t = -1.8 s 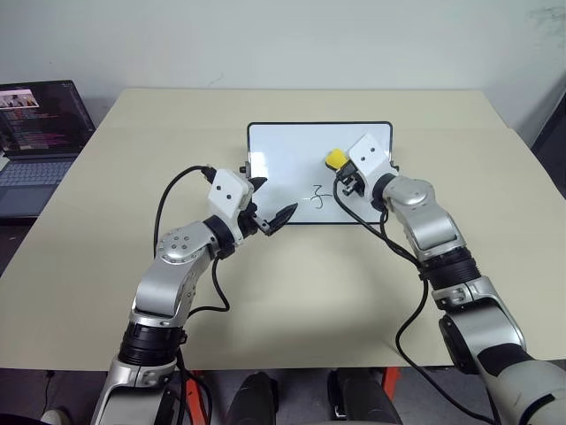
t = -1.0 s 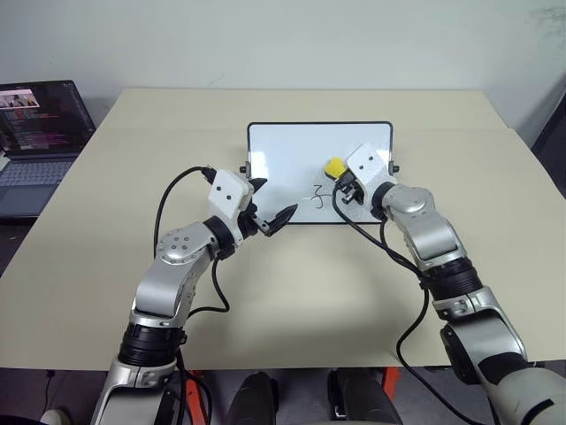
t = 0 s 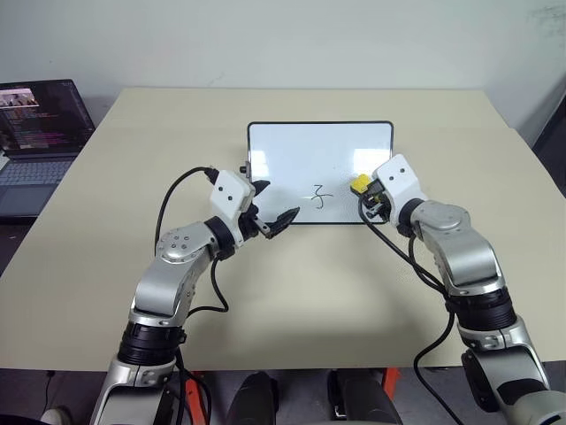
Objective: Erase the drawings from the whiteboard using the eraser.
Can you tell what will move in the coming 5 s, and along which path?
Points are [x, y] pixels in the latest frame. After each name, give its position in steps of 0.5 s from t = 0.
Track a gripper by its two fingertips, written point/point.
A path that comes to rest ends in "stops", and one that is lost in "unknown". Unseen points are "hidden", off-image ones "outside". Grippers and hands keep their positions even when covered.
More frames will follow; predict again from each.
yellow and black eraser: [367, 189] [369, 185] [353, 175] [336, 163] [334, 181] [329, 206] [328, 216] [346, 181] [349, 181] [336, 183] [317, 189]
left gripper: [271, 182]/[300, 207] [270, 187]/[299, 212] [265, 205]/[294, 228] [263, 203]/[294, 227] [259, 197]/[291, 221] [253, 191]/[286, 215] [251, 189]/[287, 212] [258, 189]/[292, 212] [260, 188]/[293, 212] [255, 187]/[289, 212] [253, 188]/[287, 212]
right gripper: [362, 193]/[374, 183] [363, 189]/[376, 179] [348, 179]/[360, 169] [331, 167]/[344, 158] [329, 186]/[341, 176] [325, 212]/[335, 201] [324, 222]/[334, 211] [341, 188]/[353, 176] [344, 187]/[355, 177] [332, 189]/[343, 179] [312, 196]/[325, 185]

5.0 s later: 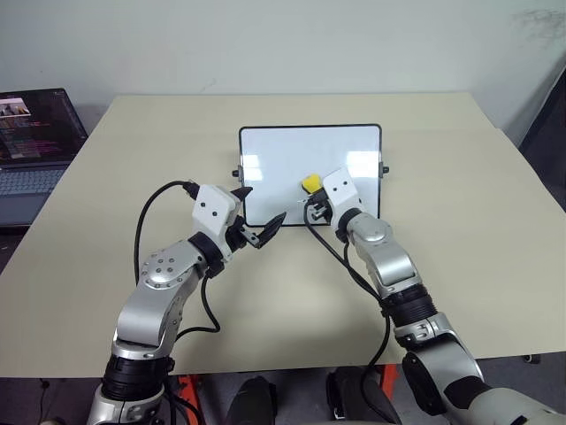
yellow and black eraser: [317, 189] [320, 182] [322, 175] [332, 172] [340, 180] [326, 193] [306, 199] [289, 205] [308, 197] [326, 189] [338, 191]
right gripper: [312, 196]/[325, 185] [314, 188]/[327, 178] [316, 180]/[330, 170] [326, 176]/[340, 166] [334, 187]/[347, 177] [321, 200]/[333, 189] [301, 206]/[313, 195] [285, 212]/[296, 200] [303, 204]/[315, 192] [321, 196]/[333, 184] [333, 198]/[345, 187]

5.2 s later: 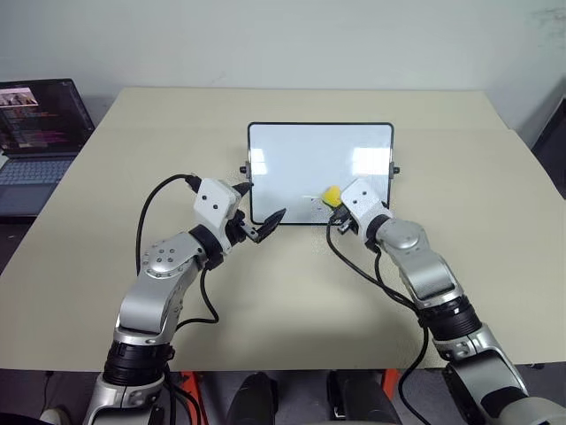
yellow and black eraser: [337, 202] [336, 216] [317, 177] [320, 184] [322, 191] [321, 205] [324, 204] [330, 195] [333, 198] [331, 207] [334, 214]
right gripper: [333, 209]/[344, 197] [333, 223]/[342, 211] [314, 184]/[325, 173] [317, 192]/[326, 179] [319, 199]/[328, 186] [318, 213]/[326, 199] [321, 212]/[329, 198] [327, 203]/[336, 189] [329, 205]/[338, 192] [328, 214]/[335, 199] [331, 221]/[339, 206]

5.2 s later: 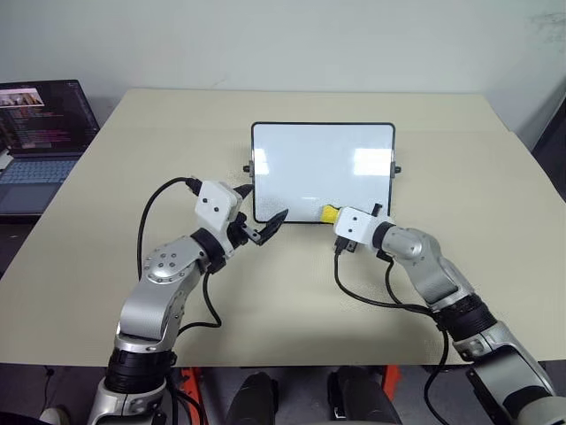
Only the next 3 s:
yellow and black eraser: [337, 216] [362, 200] [395, 223] [428, 245] stops
left gripper: [255, 186]/[288, 209] [275, 195]/[304, 223] [290, 201]/[314, 235] [306, 208]/[325, 246] [307, 211]/[325, 250] [286, 210]/[310, 241] [255, 206]/[287, 226]
right gripper: [334, 224]/[341, 209] [358, 208]/[368, 193] [389, 227]/[403, 217] [420, 245]/[438, 242] [416, 243]/[442, 238] [417, 235]/[459, 229] [430, 224]/[477, 221]

